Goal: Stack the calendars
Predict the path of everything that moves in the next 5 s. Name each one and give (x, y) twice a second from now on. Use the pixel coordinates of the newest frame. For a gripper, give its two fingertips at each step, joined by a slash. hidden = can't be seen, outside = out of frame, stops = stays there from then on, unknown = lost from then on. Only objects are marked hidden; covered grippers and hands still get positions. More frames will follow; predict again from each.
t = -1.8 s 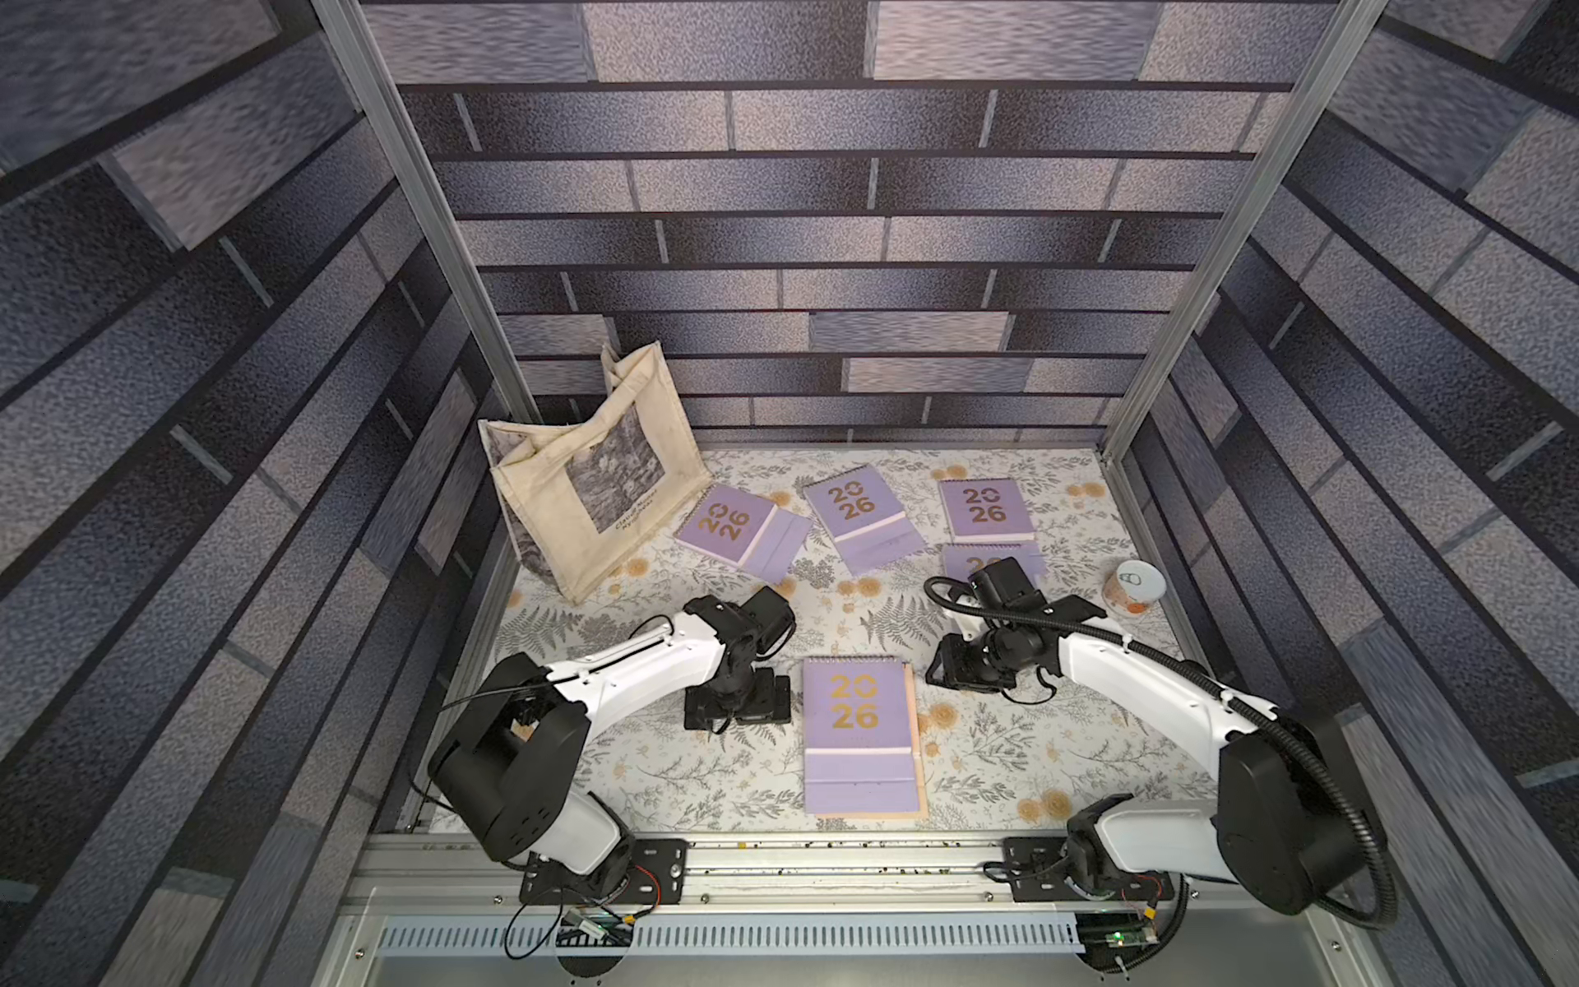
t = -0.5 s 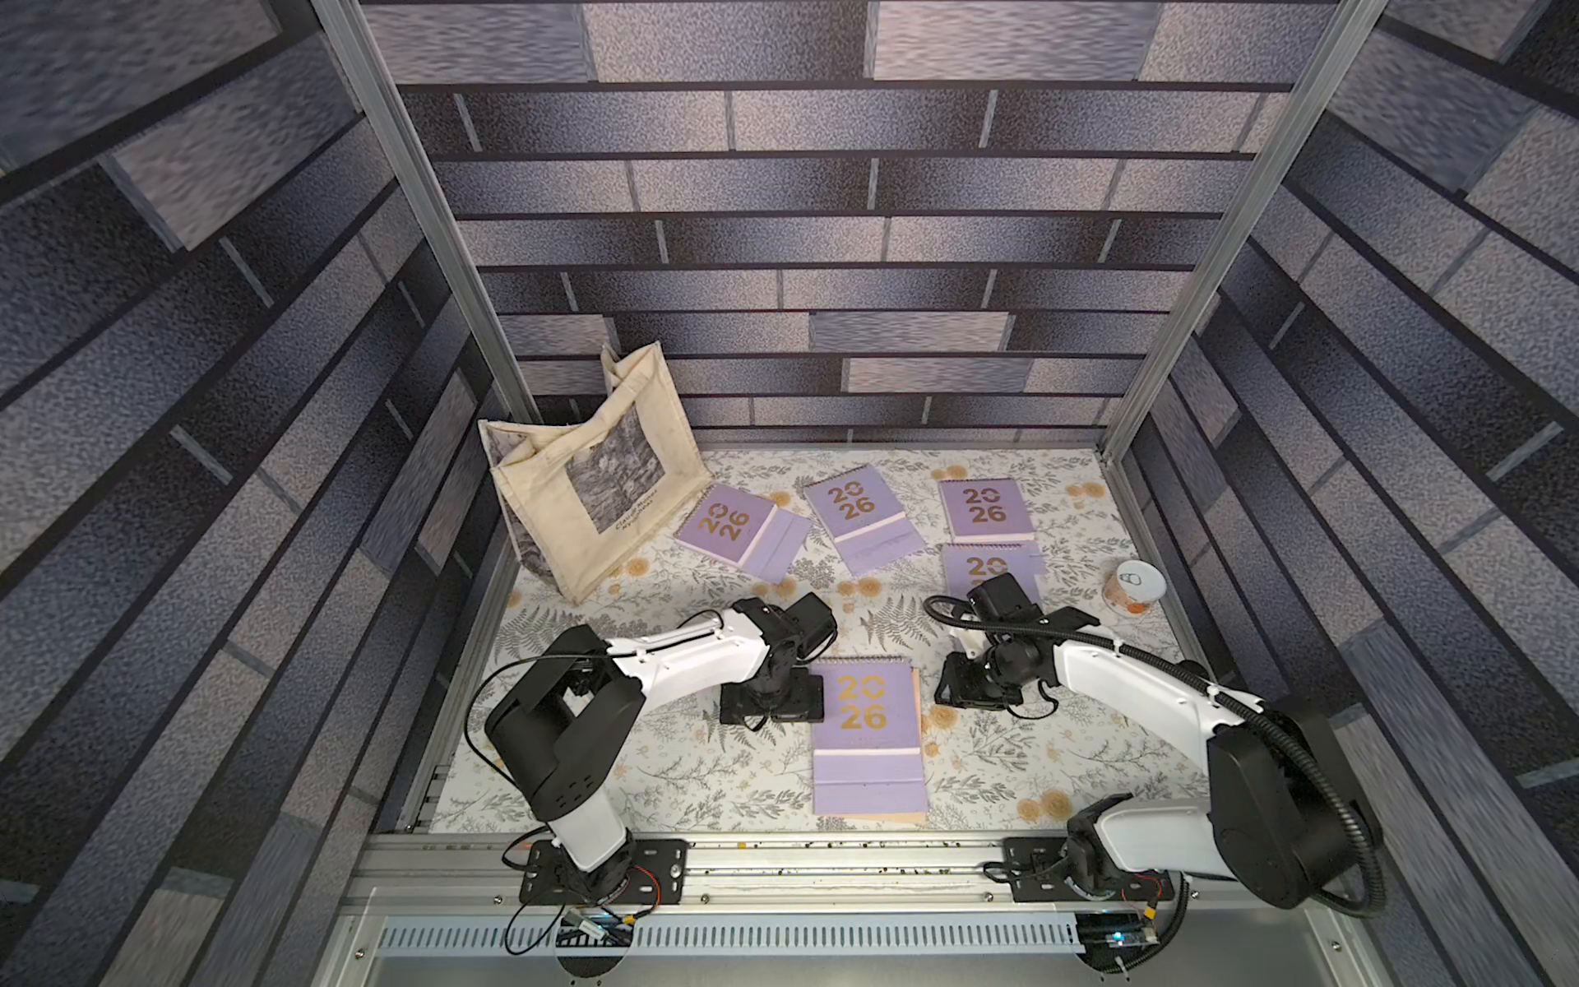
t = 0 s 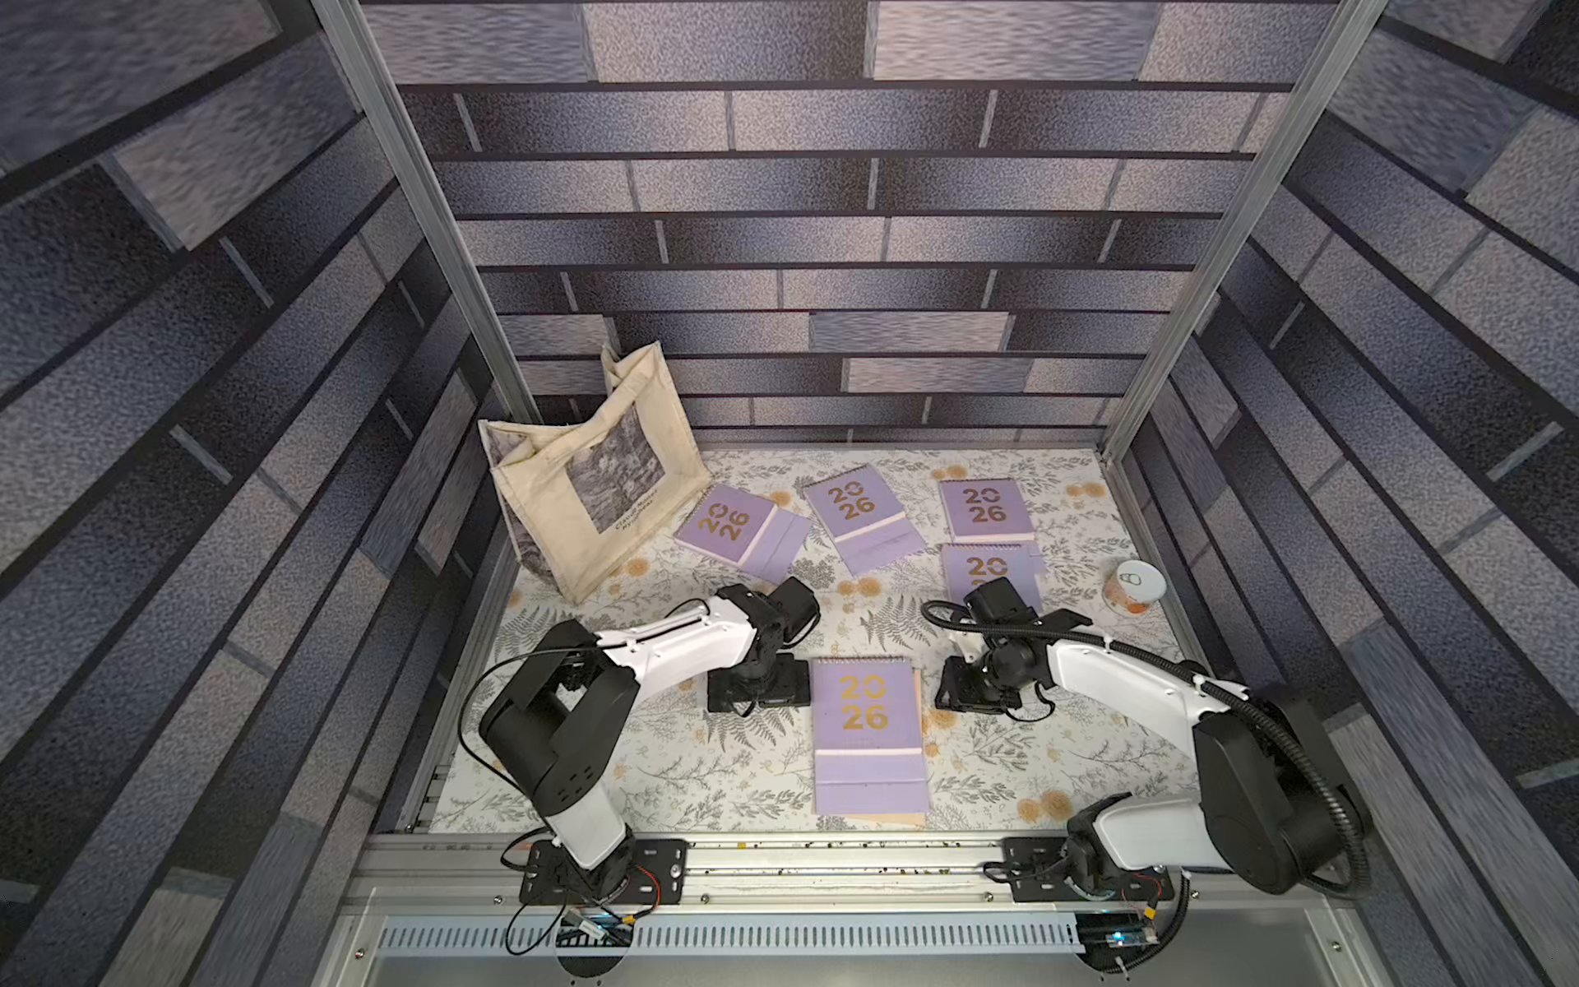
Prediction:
robot's left gripper: (731, 709)/(794, 705) (725, 691)/(787, 687) (730, 694)/(792, 691) (740, 689)/(800, 685) (744, 685)/(805, 681) (716, 639)/(776, 623) (656, 559)/(691, 515) (673, 556)/(697, 510) (692, 562)/(718, 518) stops
robot's right gripper: (937, 704)/(956, 705) (933, 698)/(953, 698) (917, 686)/(936, 686) (910, 679)/(931, 678) (910, 679)/(930, 678) (917, 649)/(957, 645) (906, 529)/(952, 527) (818, 469)/(852, 472) (785, 469)/(812, 477) (753, 493)/(783, 499) (761, 494)/(792, 500)

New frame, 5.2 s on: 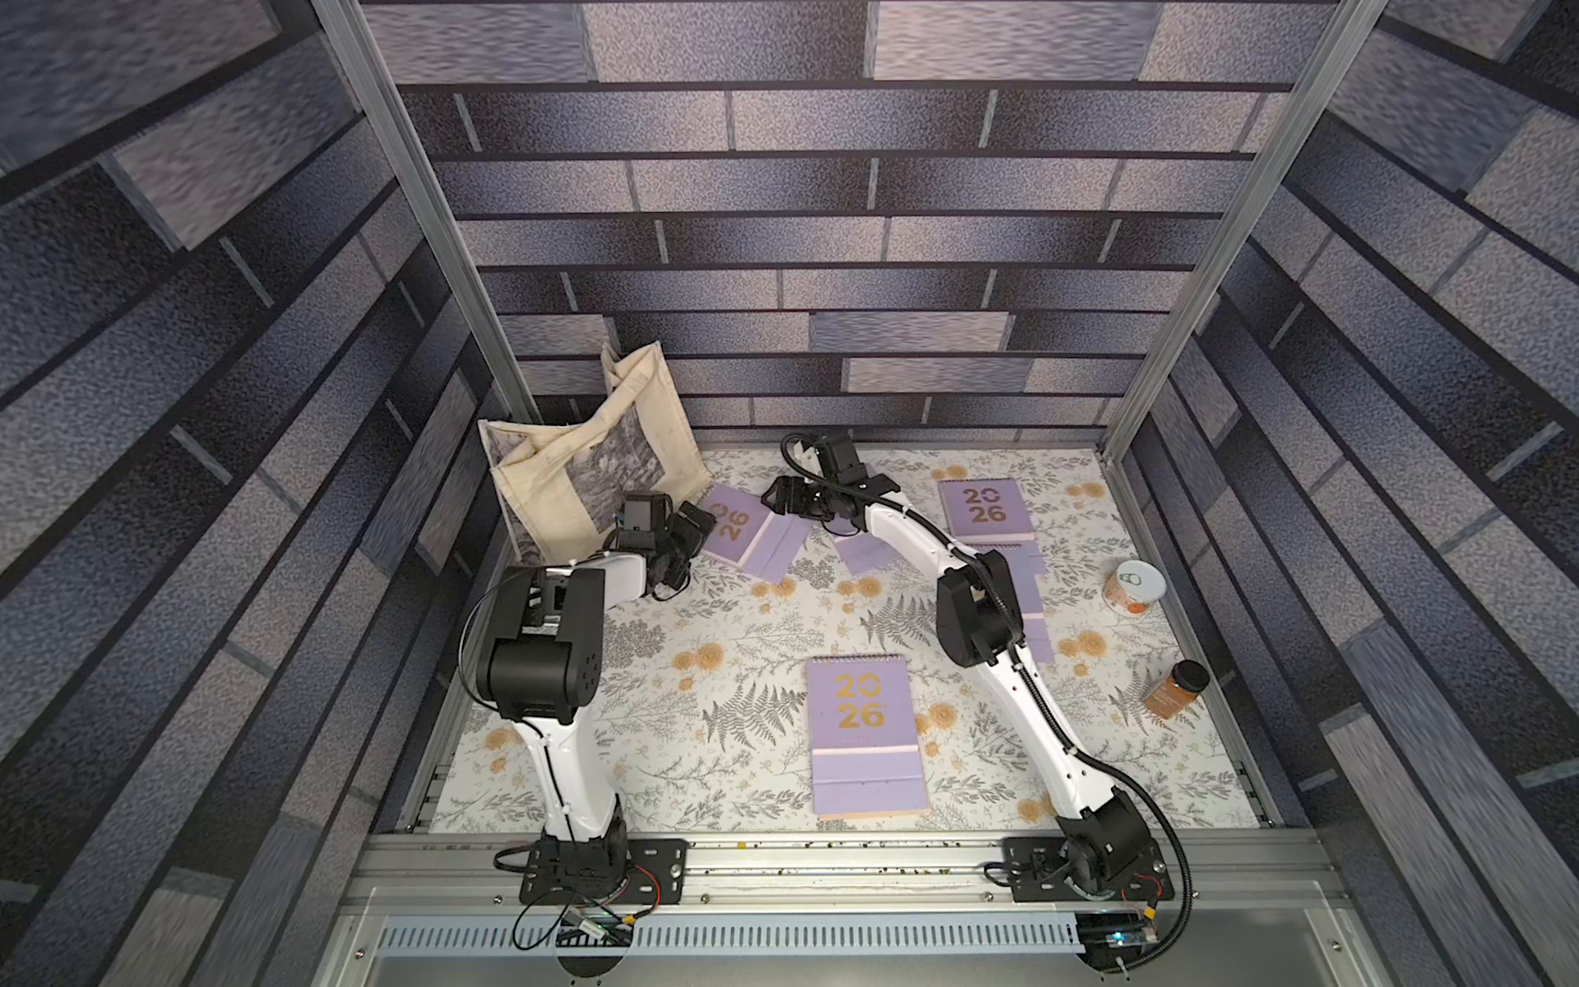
robot's left gripper: (689, 562)/(713, 518) (691, 553)/(712, 511) (701, 544)/(719, 506) (706, 545)/(726, 511) (704, 545)/(726, 513) (704, 544)/(726, 513) (708, 539)/(728, 510) (726, 538)/(737, 508) (736, 559)/(746, 526) (731, 559)/(740, 527) (719, 537)/(728, 507)

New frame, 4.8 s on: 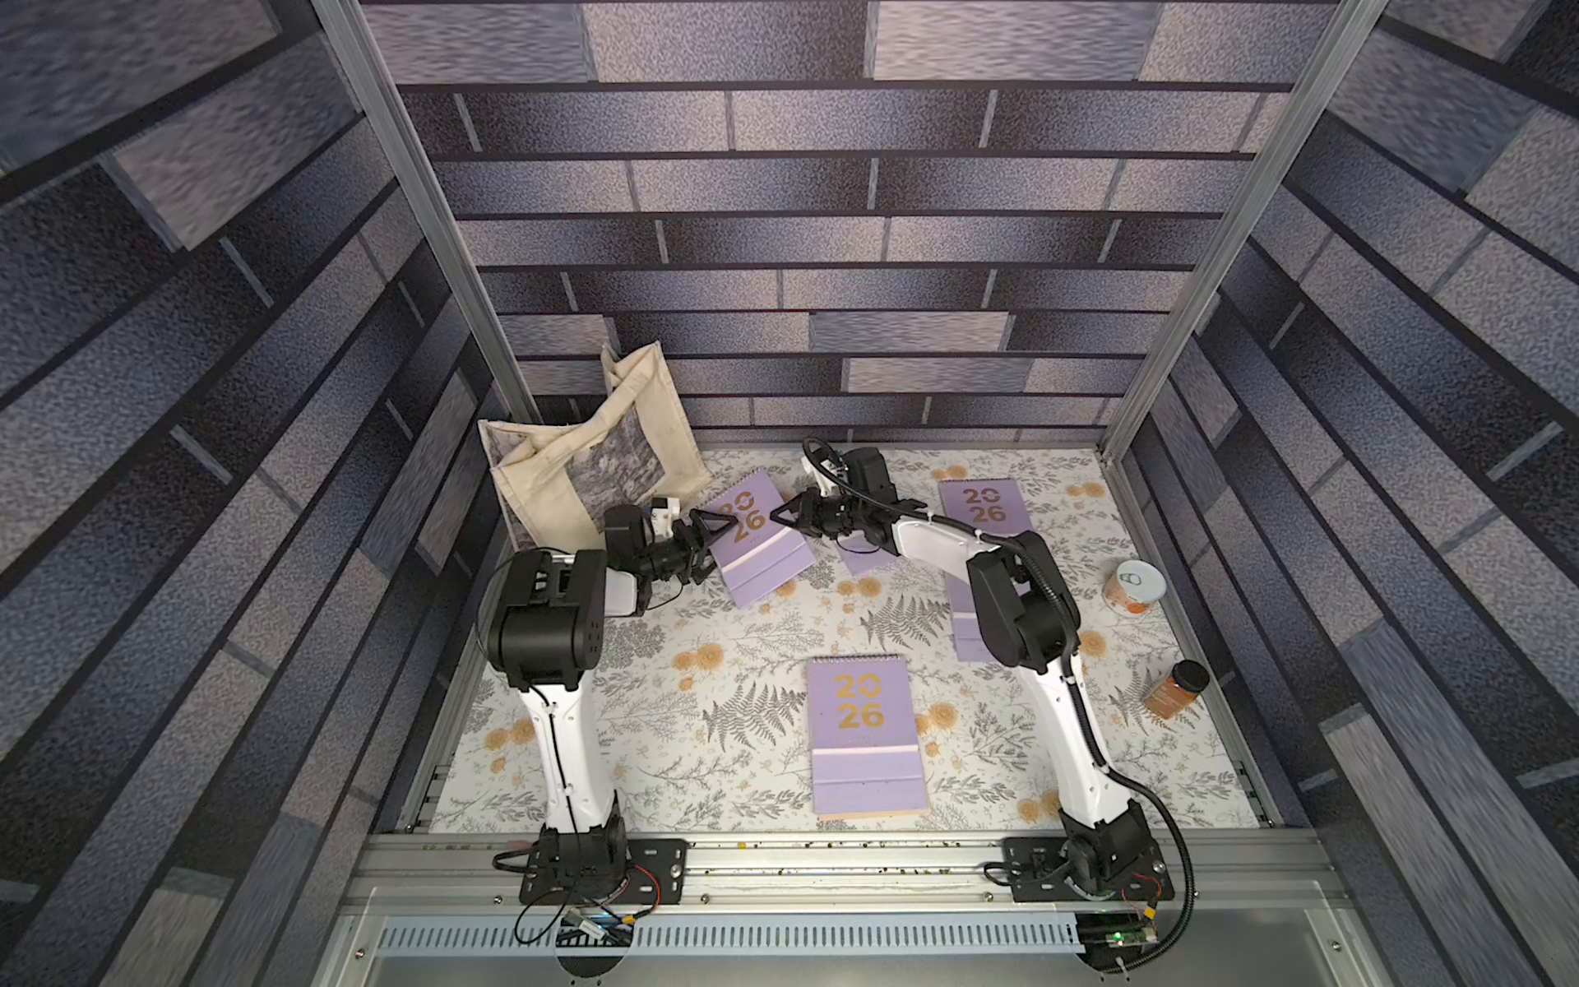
purple 2026 desk calendar: (753, 535) (777, 523) (807, 519) (827, 529) (832, 552) (832, 583) (832, 590) (834, 585) (837, 585) (843, 629) (861, 691)
robot's left gripper: (725, 550)/(734, 519) (706, 523)/(714, 495) (753, 519)/(761, 498) (793, 520)/(796, 512) (791, 516)/(792, 513) (804, 555)/(805, 554) (807, 558)/(808, 557) (810, 556)/(811, 555) (809, 554)/(810, 553) (747, 539)/(759, 522) (756, 544)/(767, 529)
robot's right gripper: (774, 514)/(778, 516) (797, 503)/(799, 505) (840, 486)/(841, 488) (855, 510)/(857, 512) (871, 532)/(888, 537) (913, 537)/(919, 534) (885, 572)/(889, 568) (869, 573)/(870, 572) (866, 566)/(866, 566) (869, 607)/(871, 608) (883, 661)/(886, 663)

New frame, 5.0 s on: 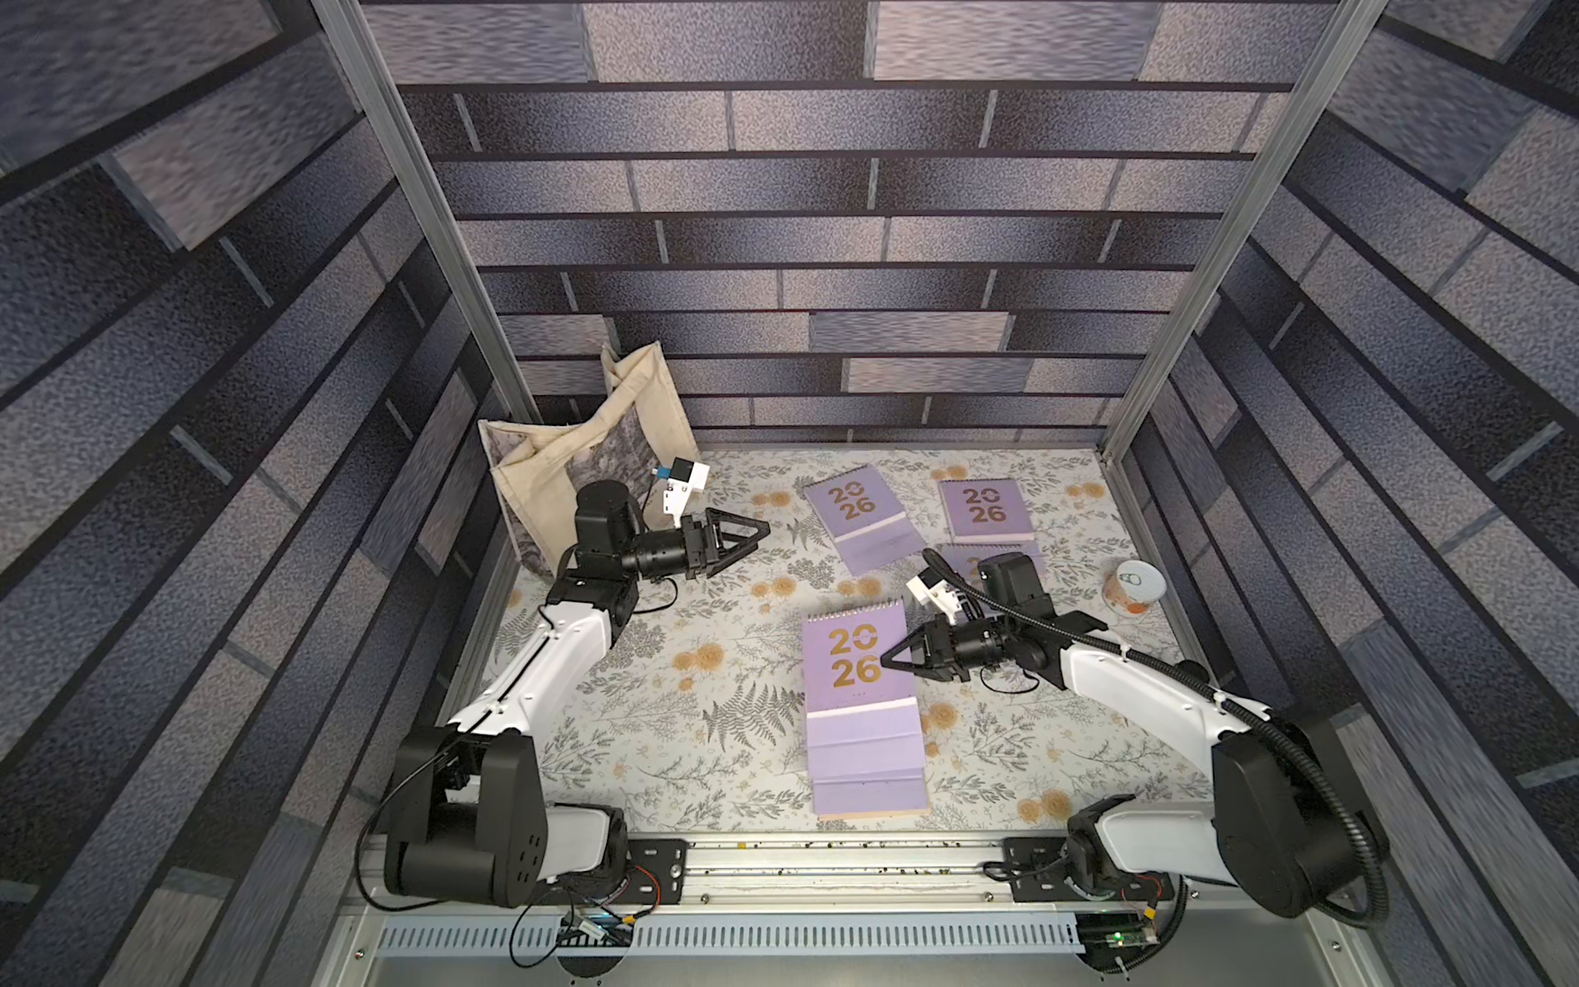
purple 2026 desk calendar: (861, 691) (863, 703) (866, 716) stops
robot's left gripper: (756, 544)/(767, 529) (762, 546)/(772, 533) (771, 549)/(781, 536) (776, 552)/(787, 539) (777, 553)/(788, 540) (777, 554)/(788, 540) (777, 554)/(788, 540) (777, 554)/(788, 540) (774, 550)/(789, 530) (776, 519)/(802, 491) (797, 515)/(832, 490)
robot's right gripper: (883, 661)/(886, 663) (888, 686)/(890, 688) (885, 691)/(887, 693) (881, 695)/(884, 697) (883, 696)/(885, 698) (889, 703)/(899, 708) (891, 696)/(908, 704) (894, 700)/(914, 708) (908, 657)/(944, 666) (916, 503)/(956, 513) (895, 478)/(937, 489)

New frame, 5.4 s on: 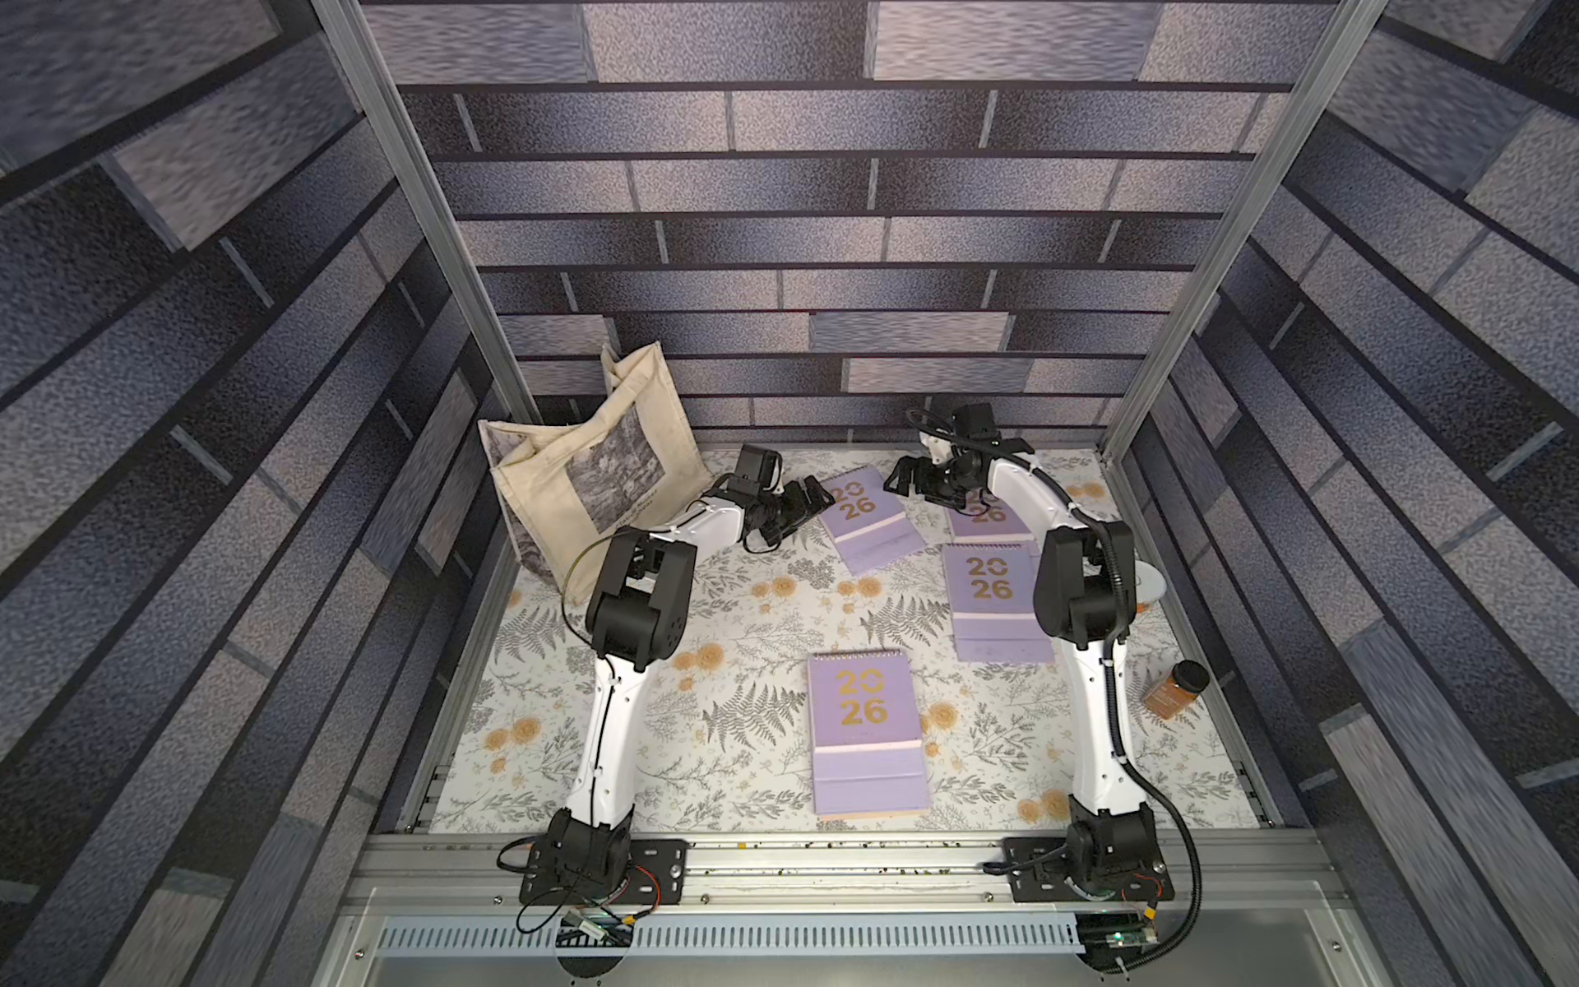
purple 2026 desk calendar: (864, 518) (864, 518) (864, 518) (856, 516) (854, 518) (852, 520) (857, 497) (870, 497) (885, 523) (882, 538) (874, 550)
robot's left gripper: (796, 526)/(833, 500) (803, 528)/(840, 503) (815, 525)/(848, 499) (810, 519)/(838, 492) (808, 519)/(834, 492) (810, 523)/(836, 497) (784, 527)/(807, 498) (779, 492)/(794, 468) (802, 527)/(820, 509) (828, 531)/(838, 514) (829, 533)/(834, 526)
robot's right gripper: (887, 486)/(926, 496) (879, 493)/(916, 504) (869, 495)/(898, 507) (869, 500)/(888, 511) (869, 509)/(879, 519) (870, 519)/(872, 522) (873, 503)/(875, 506) (900, 474)/(901, 476) (913, 524)/(914, 526) (899, 554)/(900, 556) (898, 555)/(899, 557)

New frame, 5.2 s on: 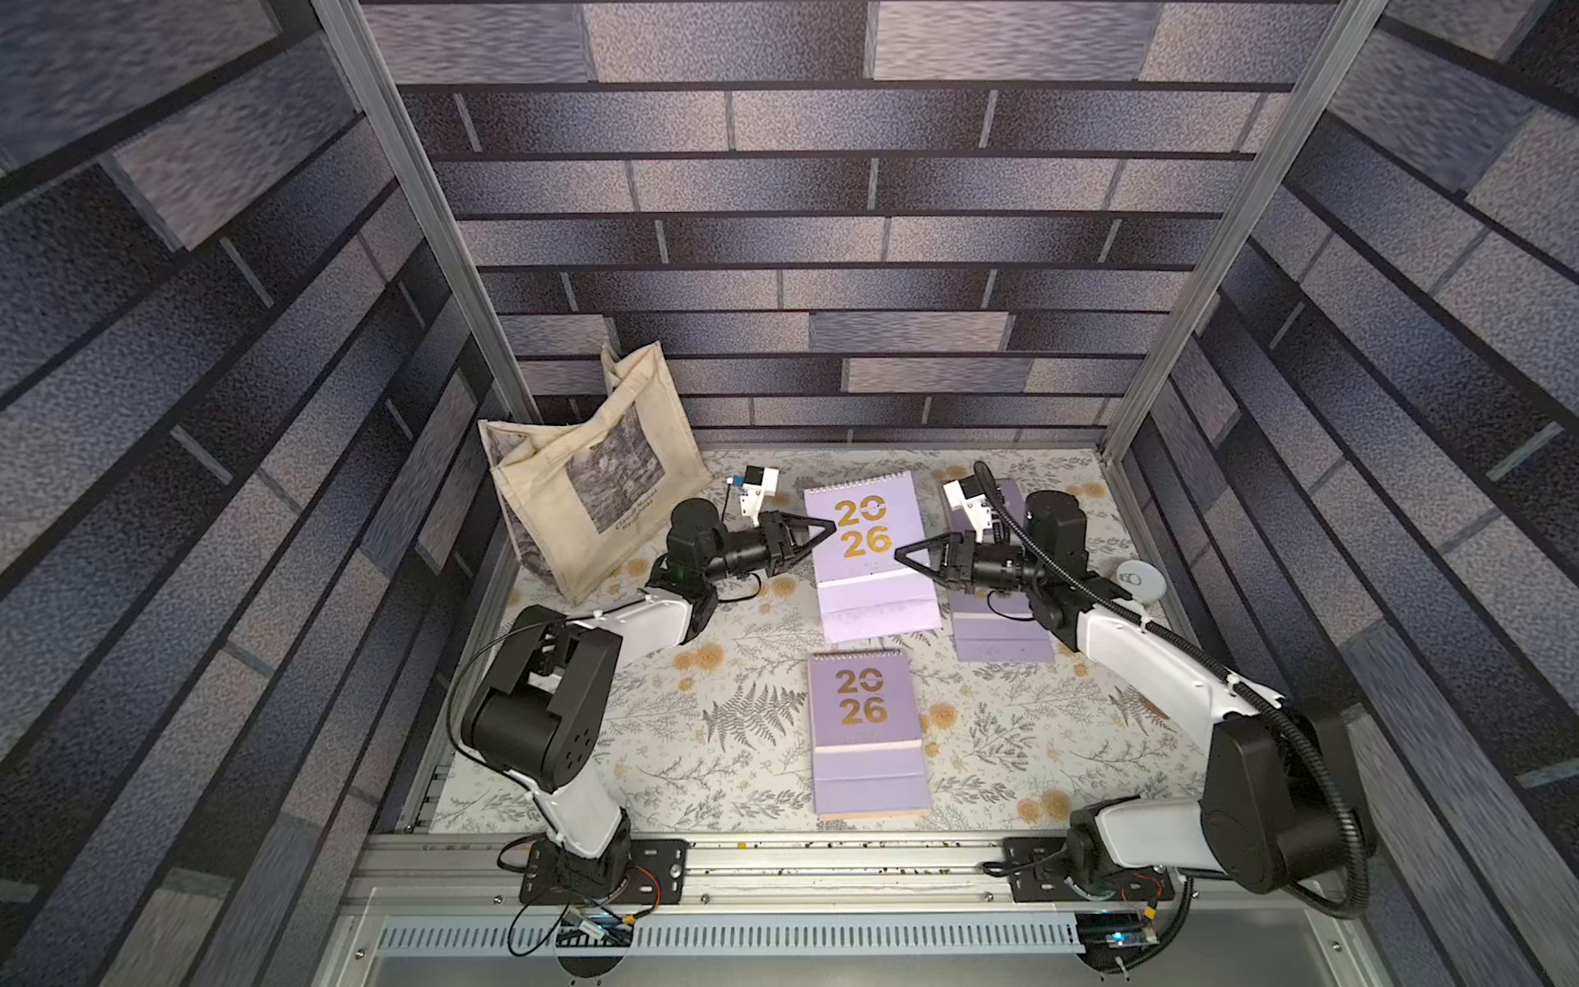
purple 2026 desk calendar: (871, 555) (865, 575) (856, 607) (860, 607) (864, 607) (867, 630) (869, 668) (870, 705) (870, 721) stops
robot's left gripper: (834, 532)/(836, 528) (832, 546)/(834, 543) (827, 563)/(828, 562) (834, 561)/(836, 560) (839, 561)/(841, 559) (755, 524)/(770, 507) stops
robot's right gripper: (897, 554)/(898, 555) (900, 550)/(910, 561) (921, 557)/(924, 562) (897, 583)/(898, 583) (895, 582)/(895, 582) (898, 610)/(899, 612) (903, 670)/(905, 672) (892, 688)/(894, 690) stops

